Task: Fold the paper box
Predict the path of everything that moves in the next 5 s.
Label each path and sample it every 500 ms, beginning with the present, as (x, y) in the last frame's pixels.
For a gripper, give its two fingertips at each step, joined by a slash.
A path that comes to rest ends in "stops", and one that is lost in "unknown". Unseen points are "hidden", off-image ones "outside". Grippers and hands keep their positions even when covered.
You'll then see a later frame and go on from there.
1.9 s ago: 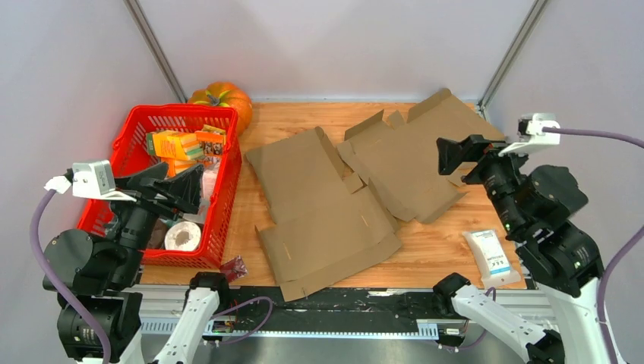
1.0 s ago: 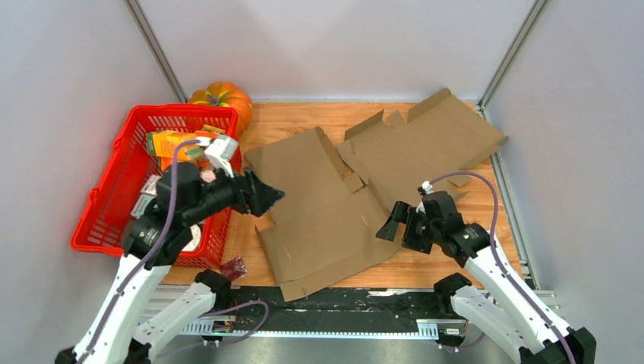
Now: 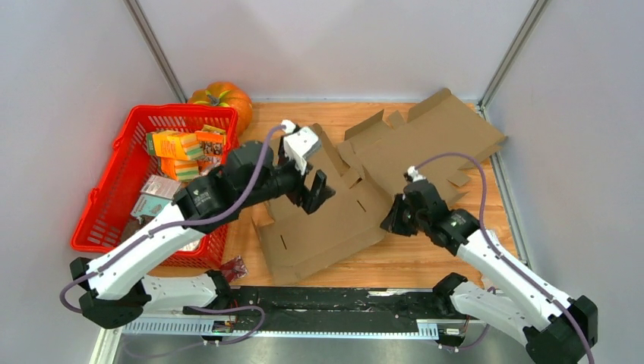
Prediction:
brown cardboard box blank: (318, 208) (321, 197) (323, 193) (325, 190) (325, 190) (324, 191) (331, 184) (357, 166) (351, 176) (345, 173) (339, 187)
robot's left gripper: (315, 170)/(335, 191) (327, 116)/(339, 146) (354, 126)/(359, 157) (338, 141)/(346, 173) (345, 146)/(350, 162) (348, 147)/(348, 147) (350, 122)/(350, 122) (344, 113)/(344, 113) (326, 133)/(326, 133) (284, 129)/(296, 132) (301, 106)/(313, 111)
robot's right gripper: (382, 225)/(382, 225) (385, 193)/(385, 193) (379, 184)/(379, 184) (379, 183)/(379, 183) (377, 184)/(377, 184) (369, 180)/(390, 177) (372, 198)/(379, 197) (409, 145)/(409, 145) (386, 137)/(386, 137) (372, 126)/(372, 126) (362, 144)/(362, 144)

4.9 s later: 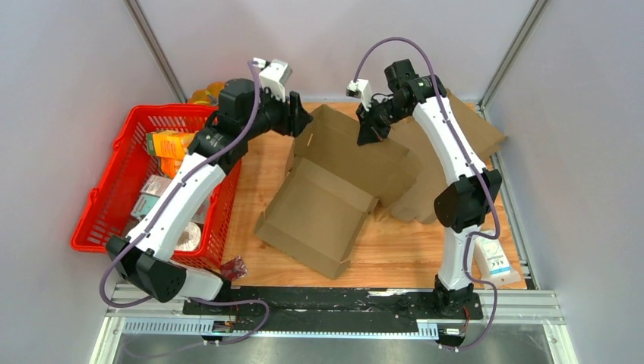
brown cardboard box blank: (339, 187) (339, 188) (338, 190) (335, 196) (333, 197) (335, 199) (337, 201) stops
robot's left gripper: (298, 111)/(312, 117) (311, 99)/(316, 101) (321, 110)/(329, 115) (328, 104)/(334, 110) (306, 120)/(319, 126) (317, 179)/(319, 179) (297, 170)/(299, 171) (302, 173)/(302, 173) (301, 184)/(307, 185) (292, 203)/(293, 203) (282, 203)/(282, 203)
robot's right gripper: (361, 142)/(361, 142) (364, 142)/(364, 142) (359, 144)/(359, 144) (355, 146)/(355, 146) (359, 148)/(359, 148) (363, 159)/(363, 159) (363, 159)/(363, 159) (362, 160)/(362, 160) (364, 159)/(364, 159) stops

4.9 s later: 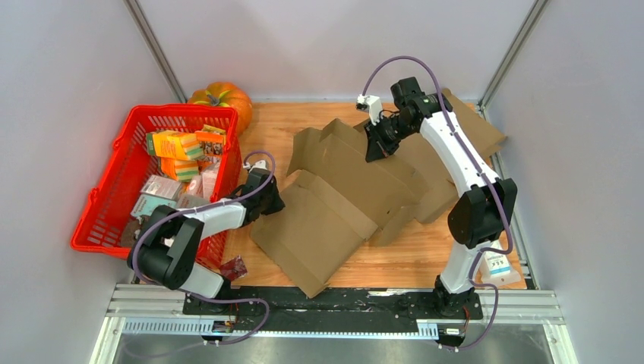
brown cardboard box blank: (338, 203) (341, 204) (338, 206) (338, 208) (335, 213) (333, 216) (333, 216) (331, 217) (327, 218) stops
robot's left gripper: (282, 204)/(282, 204) (295, 188)/(295, 188) (297, 171)/(301, 170) (301, 174)/(306, 173) (315, 182)/(318, 182) (314, 193)/(320, 193) (294, 147)/(308, 153) (307, 151)/(313, 155) (305, 152)/(305, 152) (298, 157)/(298, 157) (293, 160)/(293, 160)
robot's right gripper: (369, 159)/(369, 159) (367, 161)/(367, 161) (363, 163)/(363, 163) (363, 164)/(363, 164) (358, 167)/(358, 167) (360, 170)/(360, 170) (361, 168)/(361, 168) (358, 166)/(358, 166) (354, 163)/(372, 151) (344, 158)/(363, 184) (332, 143)/(336, 170)

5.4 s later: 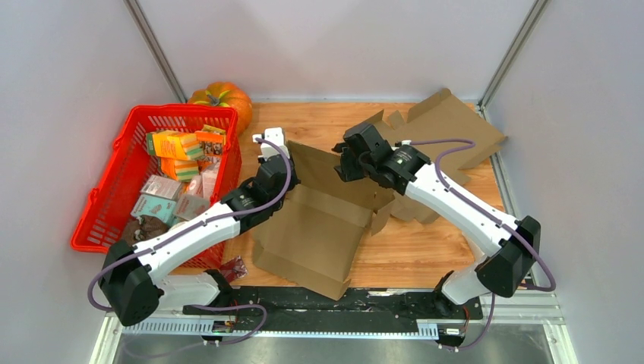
brown cardboard box blank: (321, 218) (321, 222) (333, 230) (346, 230) (357, 226) (367, 223) (371, 223) (366, 219) (364, 217) (366, 218) (360, 213)
robot's left gripper: (291, 161)/(291, 161) (291, 164)/(291, 164) (274, 172)/(290, 174) (264, 199)/(283, 204) (270, 201)/(287, 207) (288, 203)/(299, 210) (303, 202)/(315, 209) (301, 195)/(314, 200) (304, 188)/(319, 192) (302, 191)/(317, 198) (313, 179)/(319, 181)
robot's right gripper: (336, 150)/(338, 164) (338, 152)/(339, 159) (342, 162)/(342, 162) (347, 168)/(347, 168) (346, 173)/(346, 173) (349, 170)/(349, 170) (349, 170)/(349, 170) (350, 171)/(350, 171) (349, 170)/(349, 170) (353, 167)/(353, 167) (354, 165)/(354, 165)

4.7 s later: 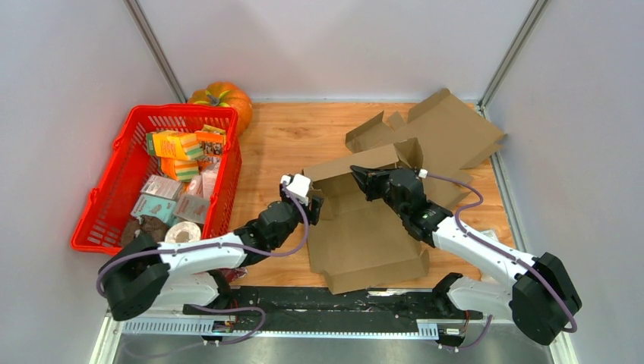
brown cardboard box blank: (366, 217) (355, 209) (355, 212) (347, 214) (333, 223) stops
robot's left gripper: (304, 190)/(322, 198) (310, 167)/(310, 167) (302, 178)/(305, 178) (299, 174)/(299, 174) (289, 182)/(289, 182) (289, 185)/(289, 185) stops
robot's right gripper: (352, 167)/(352, 167) (354, 159)/(354, 159) (348, 164)/(348, 164) (348, 169)/(366, 184) (374, 169)/(405, 167) (369, 164)/(394, 165) (366, 166)/(370, 169) (374, 208)/(379, 207) (379, 196)/(379, 196) (364, 199)/(364, 199) (369, 211)/(385, 211)

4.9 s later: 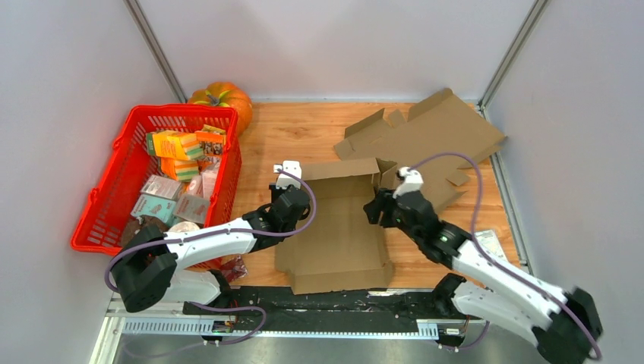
robot's right gripper: (365, 207)/(380, 207) (380, 232)/(380, 232) (383, 224)/(387, 225) (371, 191)/(395, 191) (372, 183)/(392, 179) (374, 185)/(381, 182) (375, 189)/(389, 188) (393, 166)/(402, 166) (372, 181)/(386, 181) (364, 192)/(384, 185) (363, 171)/(364, 171)

